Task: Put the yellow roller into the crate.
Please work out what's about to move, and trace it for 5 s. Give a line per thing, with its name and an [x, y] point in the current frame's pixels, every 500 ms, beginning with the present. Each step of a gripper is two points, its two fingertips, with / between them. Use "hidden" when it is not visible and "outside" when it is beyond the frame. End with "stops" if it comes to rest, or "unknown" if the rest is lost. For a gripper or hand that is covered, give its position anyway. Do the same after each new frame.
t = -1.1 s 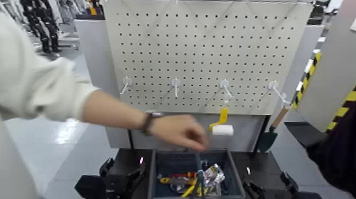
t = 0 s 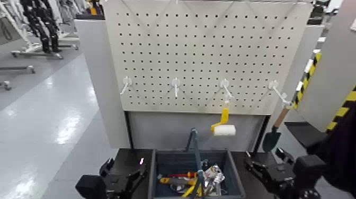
yellow paint roller: [224, 123] [224, 123] [224, 123] [224, 123] [223, 123] [223, 123] [223, 123] [222, 123] [223, 123] [226, 123] [229, 130]
robot's right gripper: [246, 157]/[277, 152] [244, 145]/[271, 137] [239, 135]/[262, 125] [229, 128]/[250, 116] [222, 125]/[239, 112] [215, 124]/[230, 111] [214, 118]/[221, 112] [217, 115]/[217, 114] [218, 114]/[218, 114] [218, 113]/[218, 112] [226, 118]/[226, 118]

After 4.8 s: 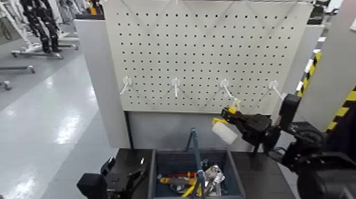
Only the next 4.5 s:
yellow paint roller: [227, 123] [225, 138] [218, 151] [212, 161] [209, 181] [209, 193] stops
robot's right gripper: [224, 113]/[224, 113] [226, 127]/[226, 127] [220, 140]/[220, 140] [210, 150]/[210, 150] [207, 152]/[212, 150] [212, 152]/[226, 148] [223, 149]/[246, 145] [236, 157]/[266, 154] [240, 169]/[273, 167] [239, 179]/[274, 176]

